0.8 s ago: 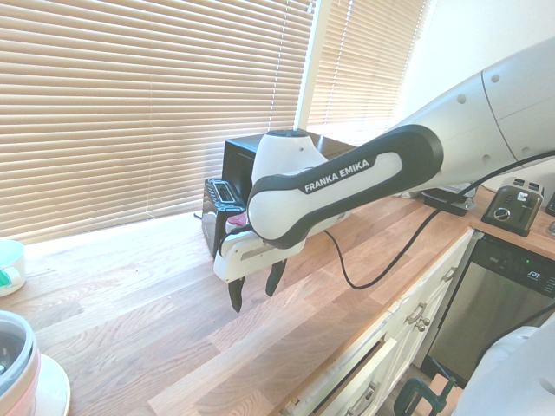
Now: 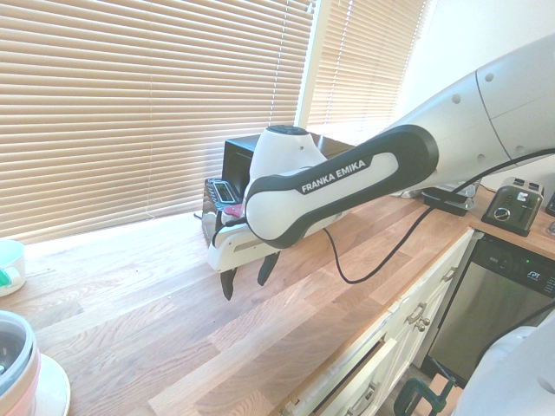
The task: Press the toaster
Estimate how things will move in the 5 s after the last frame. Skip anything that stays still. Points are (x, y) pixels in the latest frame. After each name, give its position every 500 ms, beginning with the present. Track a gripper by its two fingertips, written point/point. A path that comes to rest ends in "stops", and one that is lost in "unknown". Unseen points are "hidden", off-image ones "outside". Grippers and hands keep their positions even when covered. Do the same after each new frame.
white Franka gripper with black fingers: (229, 300)/(261, 285) (223, 276)/(256, 264) (218, 253)/(251, 242) (213, 229)/(246, 221) (219, 215)/(251, 208) (217, 214)/(245, 208) (222, 212)/(240, 208) (228, 210)/(236, 208) (231, 209)/(235, 208) stops

